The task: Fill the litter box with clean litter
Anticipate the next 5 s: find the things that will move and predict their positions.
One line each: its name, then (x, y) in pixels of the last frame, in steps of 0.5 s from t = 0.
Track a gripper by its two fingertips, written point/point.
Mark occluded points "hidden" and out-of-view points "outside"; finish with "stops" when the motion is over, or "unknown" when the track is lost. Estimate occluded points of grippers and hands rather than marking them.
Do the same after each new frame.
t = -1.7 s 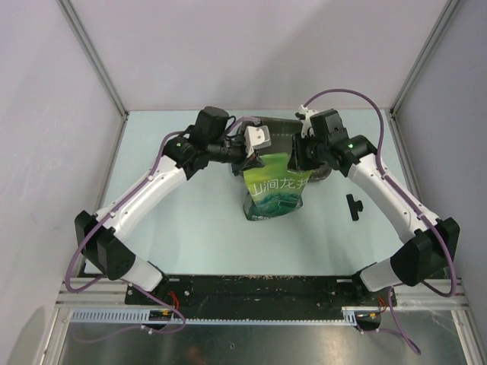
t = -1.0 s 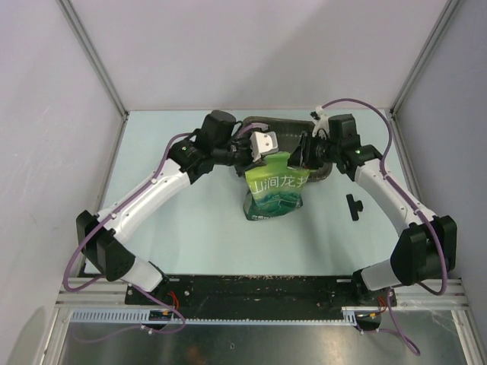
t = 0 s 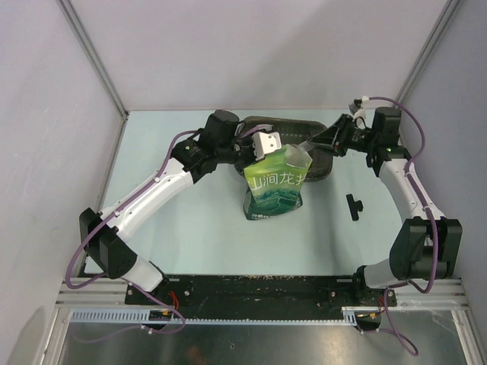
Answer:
clear plastic scoop: (301, 152) (311, 153) (315, 154) (316, 154) (317, 150) (319, 142) (319, 132) (314, 119) (321, 105) (317, 113) (306, 141)
robot's right gripper: (308, 140)/(310, 143) (326, 141)/(327, 144) (336, 143)/(336, 146) (340, 142)/(340, 145) (341, 139)/(341, 143) (344, 129)/(343, 132) (342, 121)/(341, 124) (326, 109)/(329, 110) (324, 106)/(329, 105) (323, 106)/(326, 105) (317, 128)/(320, 125)

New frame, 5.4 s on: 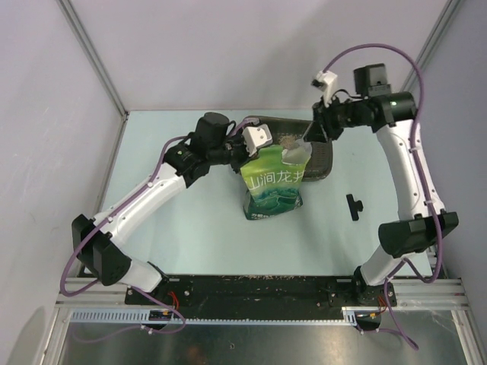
clear plastic scoop: (298, 151) hidden hidden hidden (294, 159) (295, 159) (302, 156) (308, 153) (310, 150) (312, 145) (311, 138)
robot's right gripper: (304, 139)/(307, 136) (287, 164)/(291, 162) (282, 166)/(286, 165) (279, 162)/(282, 164) (313, 145)/(314, 149) (313, 145)/(313, 148) (321, 145)/(321, 149) (325, 142)/(325, 145) (332, 137)/(331, 141) (333, 134)/(332, 137) (336, 123)/(334, 127)

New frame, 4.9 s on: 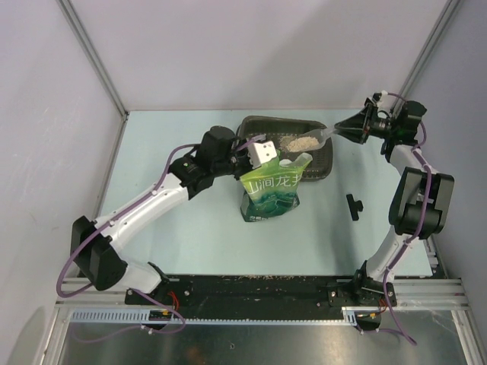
clear plastic scoop: (314, 139) (305, 135) (297, 131) (291, 130) (300, 135) (310, 140) (315, 118) (317, 104) (308, 134) (294, 149) hidden
robot's right gripper: (335, 126)/(334, 129) (333, 118)/(332, 122) (324, 117)/(323, 120) (303, 119)/(304, 122) (305, 120)/(306, 123) (324, 125)/(327, 126) (318, 113)/(323, 110) (327, 98)/(330, 95) (323, 121)/(326, 118) (301, 135)/(303, 132) (289, 164)/(293, 162)

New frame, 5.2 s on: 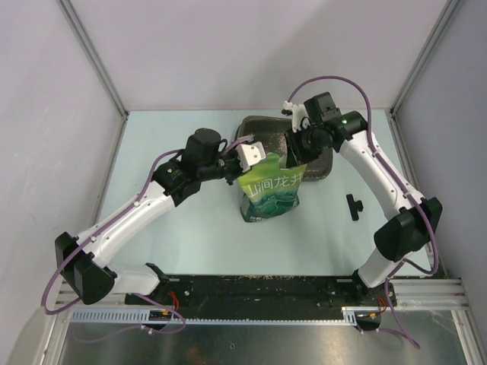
clear plastic scoop: hidden hidden hidden (291, 158) (295, 155) (303, 151) (306, 150) (310, 147) (313, 143) (317, 132) (319, 134)
robot's left gripper: (254, 164)/(254, 164) (255, 165)/(255, 165) (264, 166)/(264, 166) (261, 161)/(261, 161) (260, 160)/(260, 160) stops
robot's right gripper: (289, 166)/(294, 164) (282, 170)/(286, 168) (285, 165)/(288, 166) (305, 147)/(306, 151) (308, 141)/(308, 144) (320, 138)/(320, 141) (324, 138)/(323, 141) (333, 133)/(332, 136) (335, 127)/(334, 130) (342, 116)/(341, 119) (341, 120)/(340, 123)

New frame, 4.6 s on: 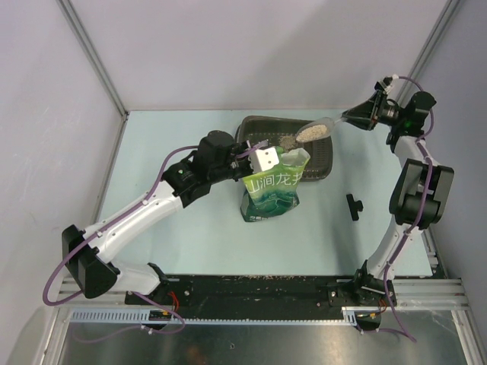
clear plastic scoop: (319, 129) (320, 136) (320, 144) (321, 141) (319, 133) (312, 139) (305, 145) (291, 156) (290, 160) hidden hidden
robot's left gripper: (257, 157)/(257, 157) (256, 157)/(256, 157) (256, 158)/(256, 158) (254, 163)/(254, 163) (253, 164)/(253, 164) (254, 159)/(254, 159) (252, 161)/(252, 161) (251, 156)/(257, 168) (265, 165)/(267, 171) (267, 169)/(267, 169) (268, 172)/(268, 172)
robot's right gripper: (343, 114)/(342, 117) (341, 119)/(341, 122) (338, 132)/(339, 135) (332, 130)/(335, 132) (333, 110)/(337, 110) (336, 104)/(340, 103) (319, 134)/(322, 132) (294, 143)/(296, 139) (295, 156)/(298, 152) (290, 169)/(293, 167) (284, 175)/(288, 174)

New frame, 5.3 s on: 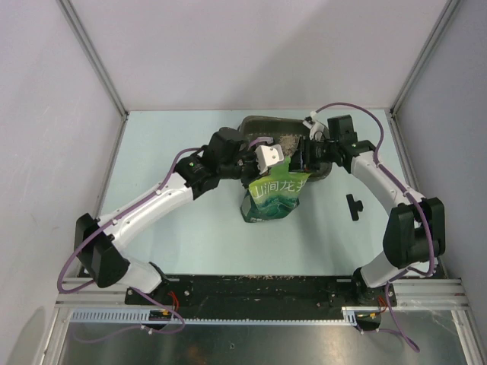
clear plastic scoop: hidden (296, 158) (300, 157) (304, 154) (307, 151) (310, 147) (314, 138) (316, 130) (314, 131) (317, 136) (302, 137)
robot's left gripper: (271, 174)/(271, 174) (267, 170)/(267, 170) (265, 169)/(265, 169) (265, 168)/(265, 168) (265, 167)/(265, 167) (262, 163)/(262, 163) (261, 162)/(261, 162) stops
robot's right gripper: (282, 170)/(286, 171) (304, 149)/(304, 152) (316, 145)/(315, 148) (317, 142)/(316, 145) (323, 138)/(322, 142) (334, 133)/(333, 137) (337, 123)/(336, 127) (338, 113)/(337, 117) (335, 117)/(334, 120) (335, 124)/(336, 127) (327, 121)/(329, 122)

